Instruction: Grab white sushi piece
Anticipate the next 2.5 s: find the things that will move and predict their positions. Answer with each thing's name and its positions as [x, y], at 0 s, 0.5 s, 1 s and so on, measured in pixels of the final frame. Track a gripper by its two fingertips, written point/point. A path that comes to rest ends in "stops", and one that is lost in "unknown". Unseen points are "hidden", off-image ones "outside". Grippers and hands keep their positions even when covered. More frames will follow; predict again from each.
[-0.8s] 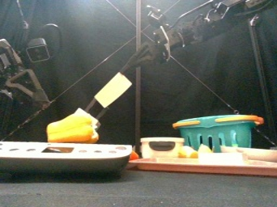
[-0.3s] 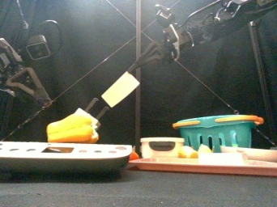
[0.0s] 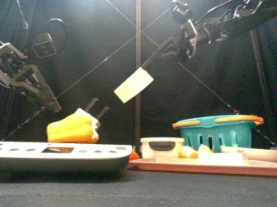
toy cleaver: [136, 83] [146, 77] [148, 80] stops
yellow bell pepper: [73, 130] [73, 130] [62, 127] stops
white and black cooktop: [61, 159] [61, 159] [52, 158] stops
left gripper: [55, 112]/[60, 109] [58, 135]/[67, 131] [50, 147]/[68, 143] [52, 150]/[74, 146] [58, 150]/[75, 146] [62, 147]/[72, 144]
right gripper: [151, 61]/[149, 59] [162, 57]/[161, 54] [164, 59]/[162, 57] stops

